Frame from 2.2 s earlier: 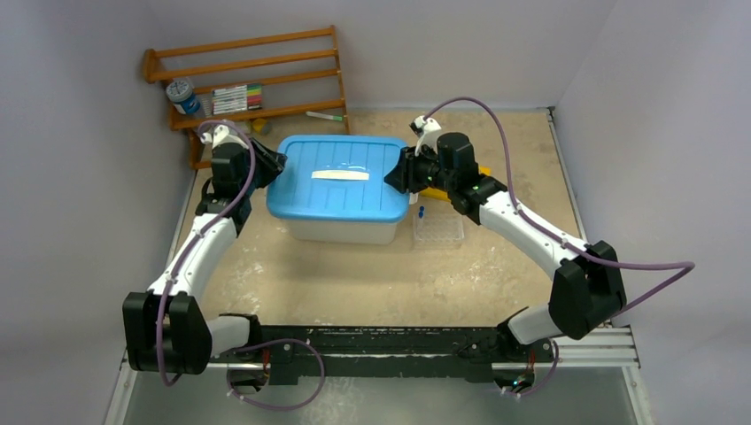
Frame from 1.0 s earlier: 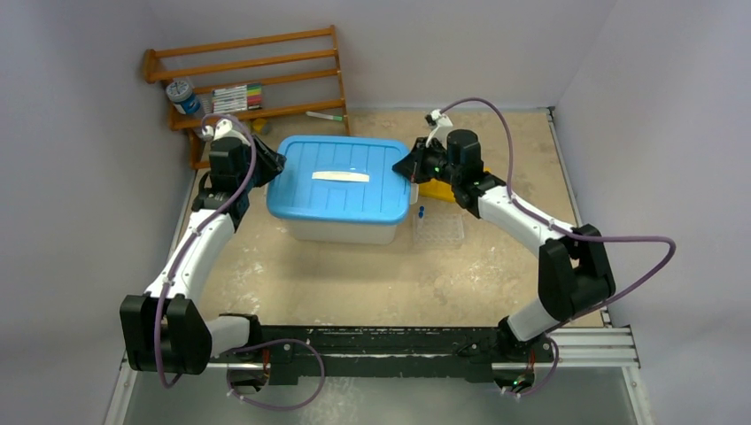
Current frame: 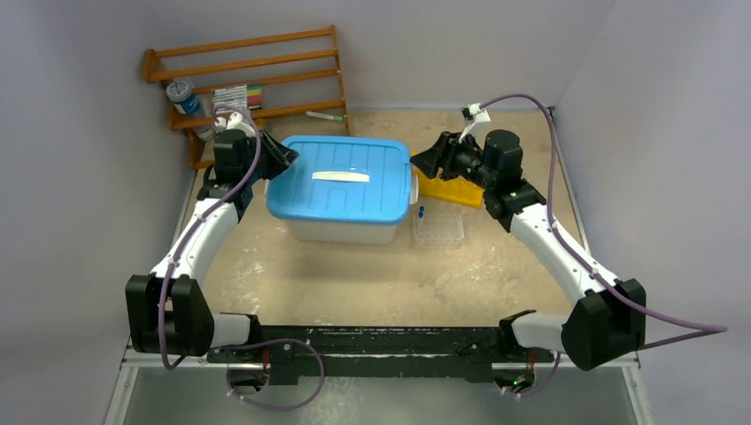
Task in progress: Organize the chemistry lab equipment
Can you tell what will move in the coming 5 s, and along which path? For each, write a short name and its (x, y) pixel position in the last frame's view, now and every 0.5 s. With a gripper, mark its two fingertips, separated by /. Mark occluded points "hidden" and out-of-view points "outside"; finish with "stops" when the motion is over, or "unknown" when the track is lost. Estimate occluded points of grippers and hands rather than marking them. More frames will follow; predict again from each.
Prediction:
storage bin with blue lid: (339, 188) (339, 188) (339, 188) (334, 189) (328, 189) stops
robot's left gripper: (291, 157)/(297, 153) (326, 161)/(332, 159) stops
robot's right gripper: (412, 158)/(426, 155) (402, 177)/(426, 176) (394, 182)/(415, 182) (403, 173)/(407, 173) (395, 175)/(402, 174) (404, 174)/(406, 174) (396, 192)/(420, 192) (384, 183)/(409, 180) (388, 188)/(408, 186) (382, 195)/(396, 191) (382, 195)/(395, 190)

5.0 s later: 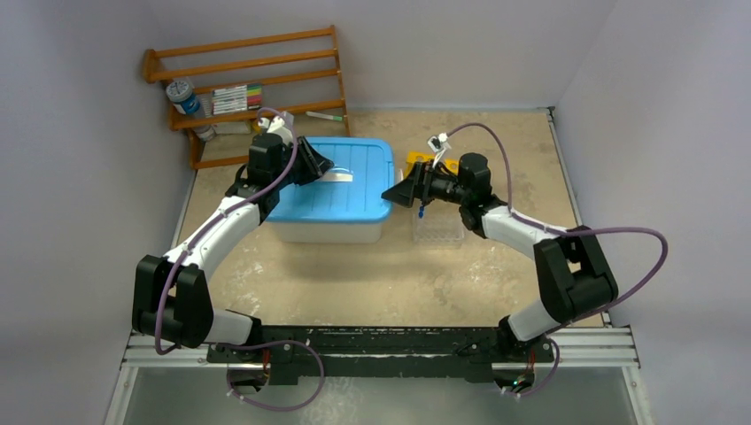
robot's left gripper: (326, 166)/(332, 164) (327, 165)/(333, 163) (328, 165)/(333, 163) (328, 165)/(333, 163) (328, 165)/(333, 163) (328, 165)/(334, 163) (321, 153)/(333, 150) (240, 159)/(252, 150) (233, 190)/(243, 177) (225, 206)/(233, 190) (239, 191)/(247, 171)
robot's right gripper: (382, 194)/(395, 189) (376, 177)/(393, 170) (374, 174)/(390, 168) (371, 171)/(387, 165) (373, 169)/(382, 166) (376, 167)/(377, 167) (361, 181)/(387, 169) (340, 160)/(357, 149) (355, 168)/(355, 168) (385, 158)/(385, 158) (390, 158)/(390, 158)

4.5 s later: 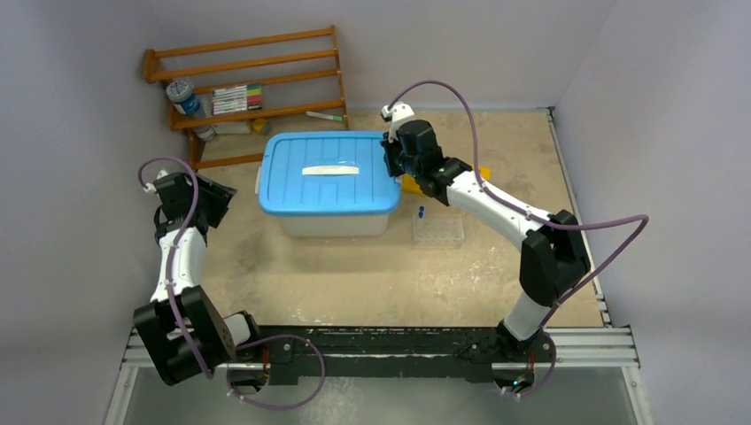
storage bin with blue lid: (330, 183) (332, 182) (336, 181) (345, 182) (353, 183) (353, 183) (353, 183) (353, 183) (348, 201) stops
robot's left gripper: (226, 206)/(234, 190) (241, 189)/(248, 170) (256, 163)/(258, 149) (260, 180)/(272, 164) (272, 180)/(286, 168) (263, 180)/(276, 165) (270, 175)/(280, 160) (289, 184)/(297, 172) (288, 174)/(294, 171) stops

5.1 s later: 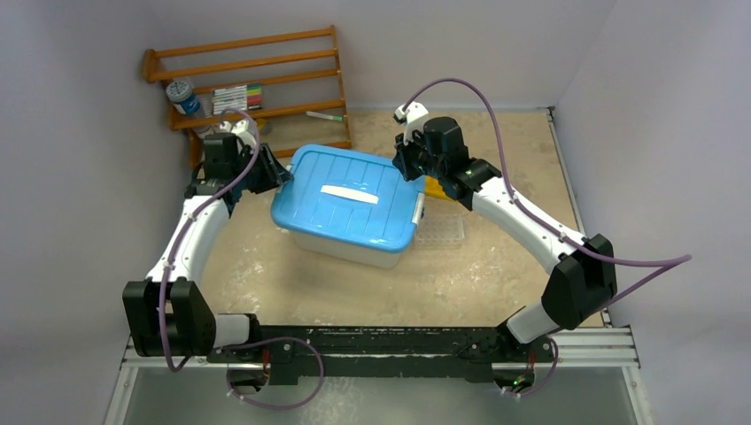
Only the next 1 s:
robot's left gripper: (282, 178)/(291, 175) (261, 170)/(263, 169) (243, 167)/(265, 151)
robot's right gripper: (394, 160)/(395, 160) (397, 163)/(398, 163) (409, 166)/(421, 161)

